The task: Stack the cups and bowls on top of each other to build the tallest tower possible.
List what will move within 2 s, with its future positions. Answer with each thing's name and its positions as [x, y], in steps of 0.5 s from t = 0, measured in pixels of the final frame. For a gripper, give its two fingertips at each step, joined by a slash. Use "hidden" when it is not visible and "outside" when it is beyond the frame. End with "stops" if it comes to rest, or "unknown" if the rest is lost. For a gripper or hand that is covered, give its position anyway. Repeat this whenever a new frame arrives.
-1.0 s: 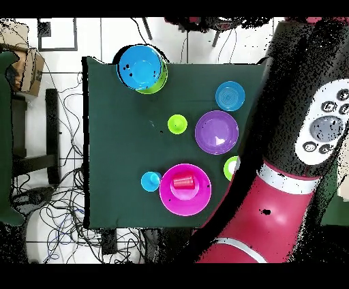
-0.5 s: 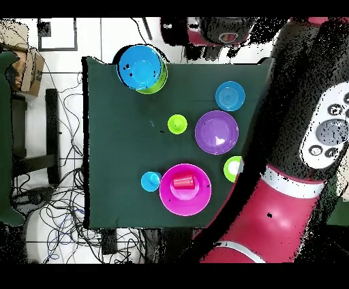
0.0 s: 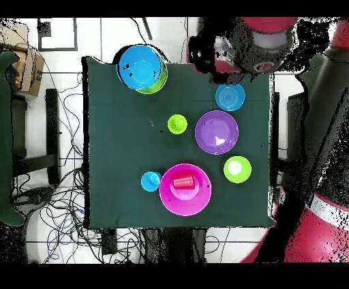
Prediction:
gripper: [230, 81]/[230, 81] [248, 96]/[248, 96] [244, 104]/[244, 104] [243, 109]/[243, 109] [247, 113]/[247, 113]

